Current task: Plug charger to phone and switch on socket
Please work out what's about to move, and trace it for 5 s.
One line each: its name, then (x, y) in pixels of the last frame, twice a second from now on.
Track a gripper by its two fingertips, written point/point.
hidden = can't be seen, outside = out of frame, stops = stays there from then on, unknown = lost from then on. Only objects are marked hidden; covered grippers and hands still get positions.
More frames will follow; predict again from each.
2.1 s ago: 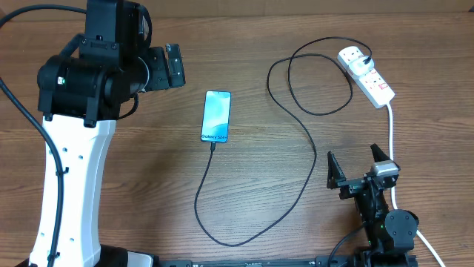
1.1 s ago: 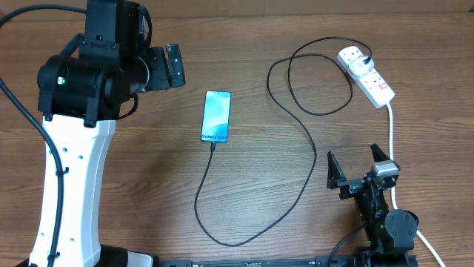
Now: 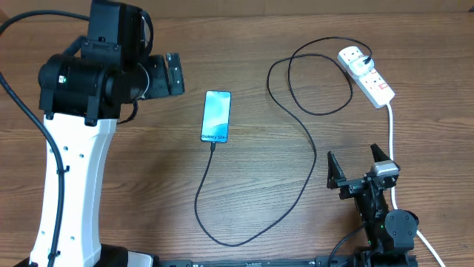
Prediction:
robot's left gripper: (130, 84)/(176, 77) (117, 125)/(165, 117) (115, 167)/(160, 157) (109, 179)/(152, 170) (125, 165)/(166, 163) (142, 159)/(180, 164) (136, 158)/(175, 162) (126, 151)/(165, 153) (117, 150)/(157, 148) (122, 159)/(160, 155) (120, 158)/(160, 156)

